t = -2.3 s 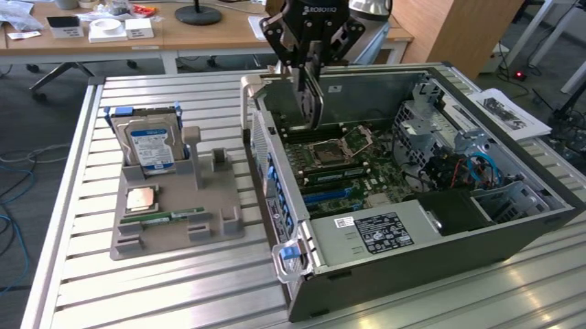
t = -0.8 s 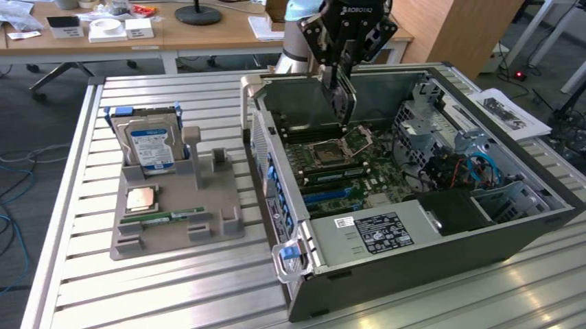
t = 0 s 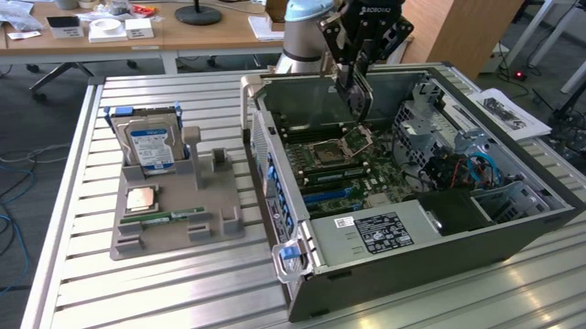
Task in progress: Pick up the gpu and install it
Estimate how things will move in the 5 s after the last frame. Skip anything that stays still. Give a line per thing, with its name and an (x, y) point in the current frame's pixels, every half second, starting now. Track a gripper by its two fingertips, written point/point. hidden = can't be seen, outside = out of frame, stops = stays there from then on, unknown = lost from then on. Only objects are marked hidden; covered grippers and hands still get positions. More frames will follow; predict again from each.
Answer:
graphics card: (353, 82) (362, 81) (370, 79) (377, 79) (384, 78) (391, 77) (398, 77) (404, 76) (412, 76) (418, 75) (420, 76)
gripper: (355, 83)/(345, 83) (364, 82)/(354, 83) (373, 81)/(363, 82) (381, 80)/(371, 81) (389, 80)/(379, 80) (396, 79)/(387, 80) (402, 79)/(393, 79) (409, 78)/(401, 79) (418, 77)/(409, 78) (425, 77)/(417, 78) (428, 77)/(420, 77)

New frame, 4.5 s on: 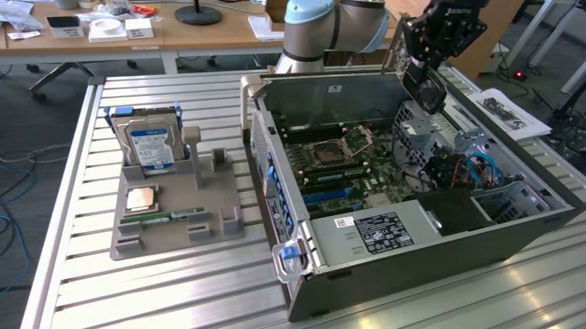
gripper: (425, 77)/(417, 78) (428, 77)/(420, 77) (429, 77)/(420, 78) (431, 79)/(423, 80) (432, 80)/(424, 81) (431, 83)/(423, 84) (430, 86)/(421, 87) stops

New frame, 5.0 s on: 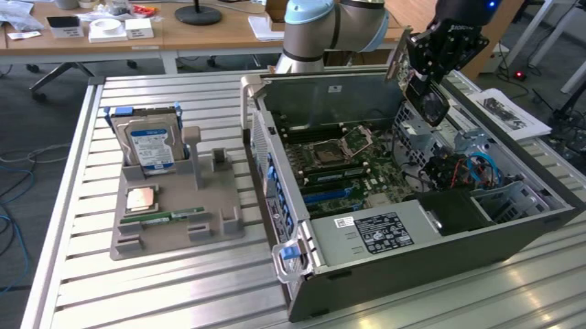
graphics card: (420, 86) (420, 86) (420, 86) (418, 86) (416, 86) (414, 86) (413, 86) (411, 86) (410, 87) stops

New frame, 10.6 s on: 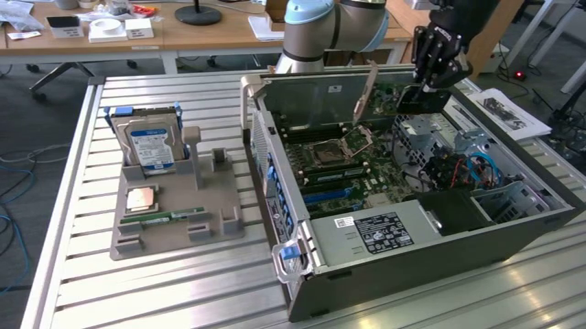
graphics card: (402, 98) (400, 98) (399, 99) (398, 100) (392, 100) (388, 101) (387, 101) (386, 101) stops
gripper: (414, 93)/(419, 100) (412, 94)/(417, 100) (412, 94)/(416, 100) (410, 95)/(414, 101) (405, 95)/(409, 101) (401, 96)/(405, 102) stops

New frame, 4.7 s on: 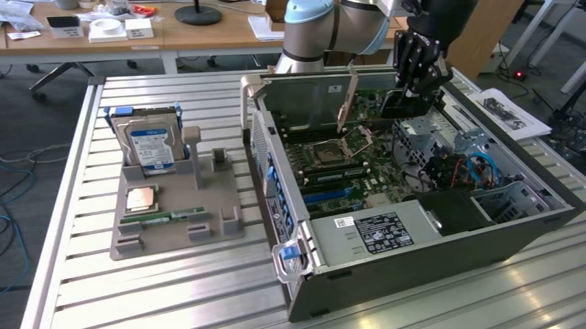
graphics card: (385, 102) (382, 103) (379, 104) (376, 105) (373, 106) (371, 107) (370, 108) (371, 110) (372, 111) stops
gripper: (398, 98)/(402, 104) (398, 98)/(402, 105) (395, 99)/(400, 105) (390, 99)/(394, 106) (386, 100)/(390, 106) (383, 101)/(387, 108) (382, 102)/(386, 108) (382, 103)/(386, 109) (383, 105)/(387, 112) (385, 107)/(389, 114) (387, 110)/(391, 117)

